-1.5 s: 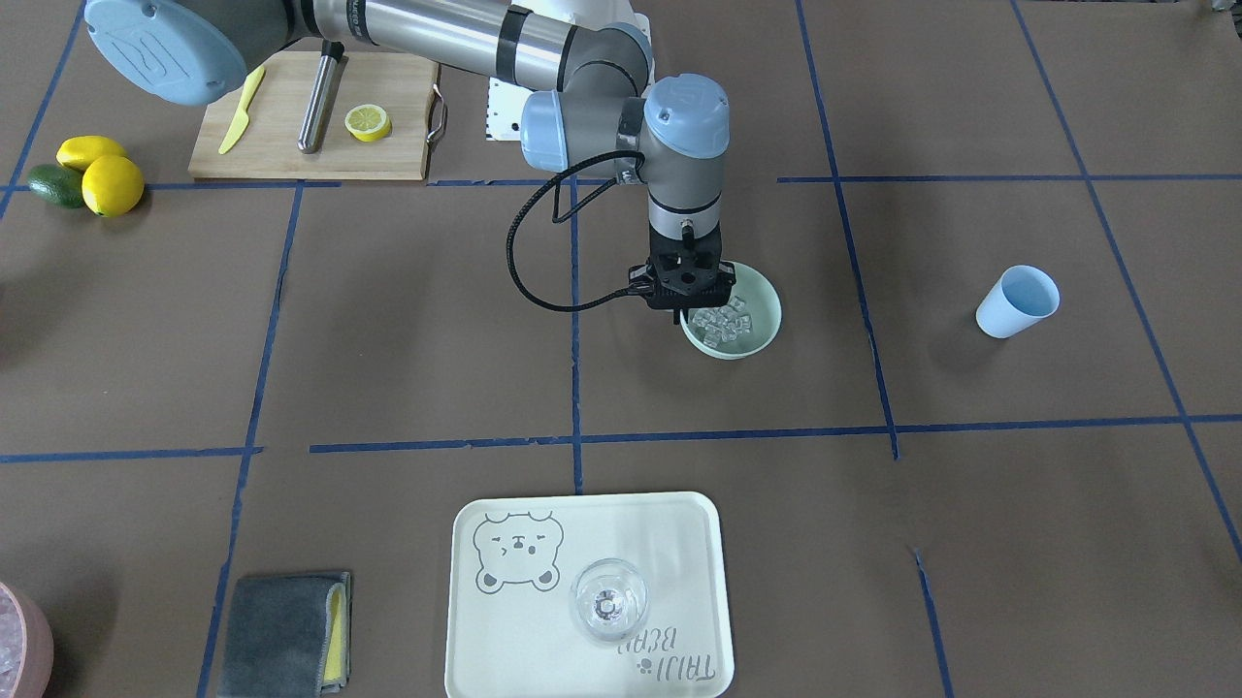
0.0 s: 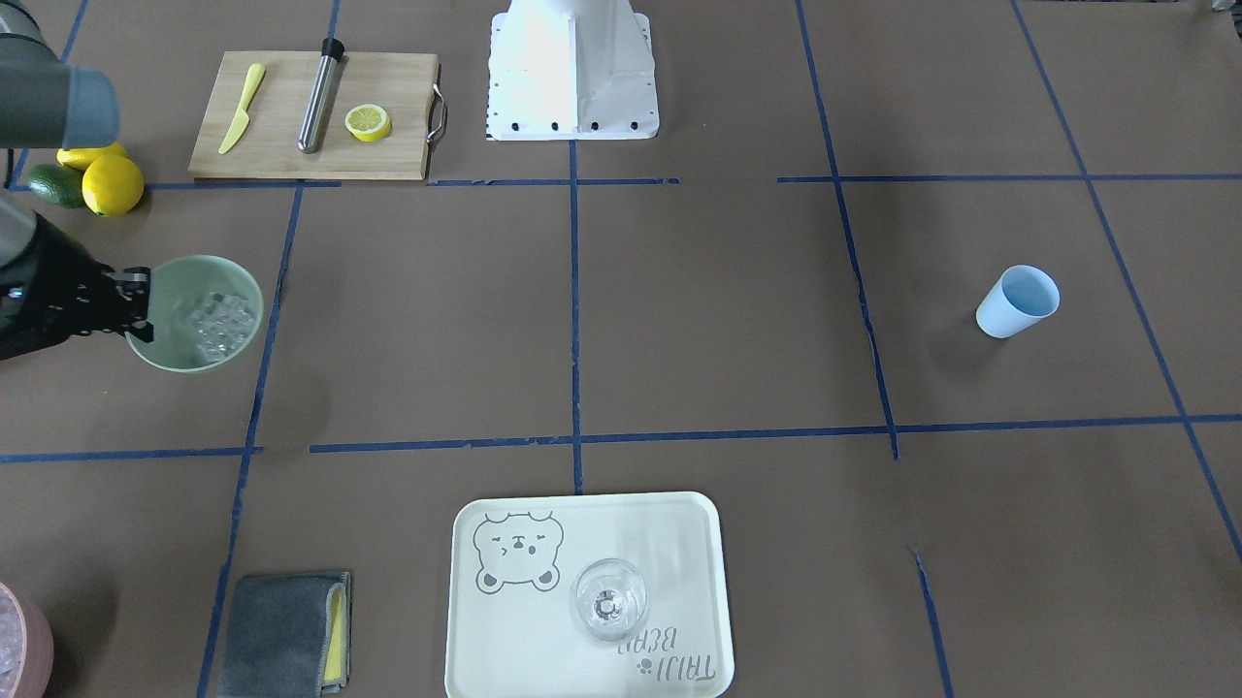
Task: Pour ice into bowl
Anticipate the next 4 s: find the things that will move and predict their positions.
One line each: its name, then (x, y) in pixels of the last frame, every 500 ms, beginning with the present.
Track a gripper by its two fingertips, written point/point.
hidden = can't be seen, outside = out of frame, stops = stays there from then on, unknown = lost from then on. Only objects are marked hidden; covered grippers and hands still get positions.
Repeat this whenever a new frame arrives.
green bowl with ice: (196, 314) (155, 316) (114, 317) (93, 319) stops
robot's right gripper: (153, 338)/(148, 339) (56, 330)/(52, 332) (48, 340)/(45, 341) (56, 347)/(50, 349) (49, 334)/outside outside outside outside outside

